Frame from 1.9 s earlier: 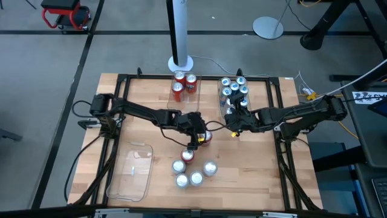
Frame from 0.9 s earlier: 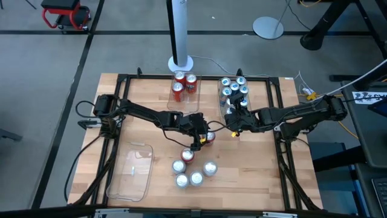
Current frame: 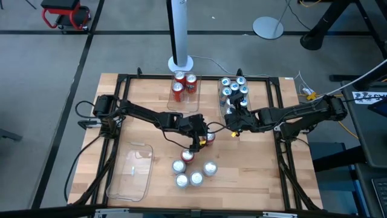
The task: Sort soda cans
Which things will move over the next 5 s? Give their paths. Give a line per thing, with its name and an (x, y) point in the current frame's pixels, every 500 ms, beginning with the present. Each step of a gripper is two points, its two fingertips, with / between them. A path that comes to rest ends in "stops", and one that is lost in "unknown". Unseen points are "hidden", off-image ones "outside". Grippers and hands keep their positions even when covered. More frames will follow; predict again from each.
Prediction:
red soda can: (209, 138) (209, 138) (209, 137) (205, 132) (197, 116) (189, 96) (188, 88) (190, 90) (190, 92) stops
robot's left gripper: (210, 129)/(208, 144) (212, 128)/(211, 144) (212, 129)/(212, 142) (211, 126)/(210, 137) (198, 113)/(199, 126) (190, 86)/(194, 97) (188, 80)/(194, 89) (189, 83)/(195, 91) (189, 82)/(196, 93) (187, 78)/(194, 90) (194, 95)/(197, 110)
robot's right gripper: (230, 108)/(228, 96) (230, 108)/(228, 96) (230, 108)/(228, 96) (232, 104)/(231, 92) (236, 101)/(237, 89) stops

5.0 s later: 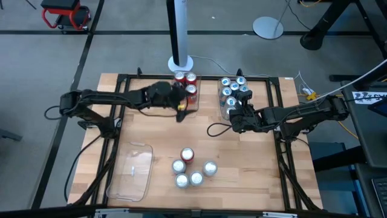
red soda can: (187, 156) (187, 156) (187, 156) (187, 156) (188, 151) (190, 148) (192, 146) (191, 142) (187, 122) (182, 97) (182, 94)
robot's left gripper: (194, 95)/(197, 110) (191, 128)/(187, 144) (193, 144)/(186, 160) (194, 146)/(188, 161) (194, 142)/(188, 157) (196, 138)/(191, 153) (198, 140)/(193, 154) (197, 139)/(194, 150) (194, 115)/(194, 128) (186, 86)/(190, 98) (188, 90)/(192, 99)

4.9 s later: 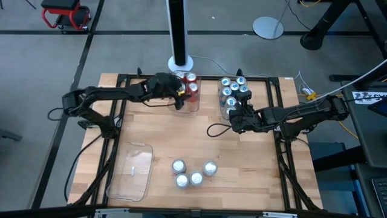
red soda can: (180, 92) (186, 98) (188, 101) stops
clear plastic bin: (131, 171) (131, 171) (131, 171) (131, 171) (131, 171) (131, 171) (131, 171) (131, 171) (131, 171) (132, 165) (144, 148)
robot's left gripper: (187, 86)/(191, 96) (191, 93)/(194, 102) (191, 96)/(195, 105) (191, 94)/(195, 104) (191, 90)/(195, 100) (182, 102)/(183, 115) (158, 130)/(158, 143) (140, 136)/(143, 148) (138, 149)/(141, 160) (139, 143)/(142, 155) (145, 124)/(148, 136)

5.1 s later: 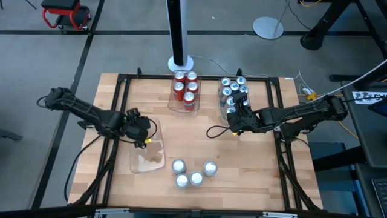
clear plastic bin: (147, 145) (148, 143) (149, 142) (149, 142) (149, 142) (148, 142) (148, 134) (144, 116) (140, 101) (139, 96) (139, 97)
robot's left gripper: (145, 120)/(148, 133) (144, 111)/(149, 123) (157, 132)/(158, 145) (163, 154)/(162, 168) (156, 160)/(157, 174) (155, 160)/(156, 171) (149, 154)/(149, 154) (148, 136)/(148, 137) (140, 122)/(140, 122) (139, 118)/(139, 118) (140, 117)/(140, 119)

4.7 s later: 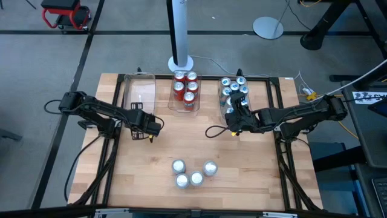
robot's left gripper: (139, 118)/(139, 118) (140, 115)/(140, 120) (137, 112)/(138, 118) (153, 114)/(155, 121) (171, 126)/(172, 135) (172, 122)/(174, 136) (177, 122)/(179, 140) (178, 135)/(177, 152) (183, 154)/(176, 170) (183, 156)/(176, 172) (183, 157)/(177, 173)

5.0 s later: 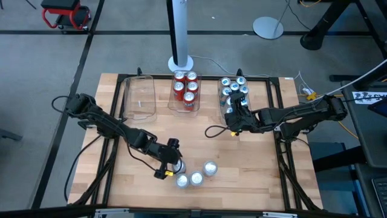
silver soda can: (179, 167) (179, 167) (180, 165) (171, 128) (157, 94) (146, 82) (146, 84) stops
robot's left gripper: (183, 157)/(177, 173) (184, 158)/(178, 174) (184, 158)/(181, 169) (173, 121)/(175, 133) (150, 79)/(158, 88) (142, 76)/(152, 82) (143, 79)/(152, 84) (142, 81)/(152, 87) (141, 77)/(153, 83) (161, 84)/(168, 95) (174, 126)/(171, 141)

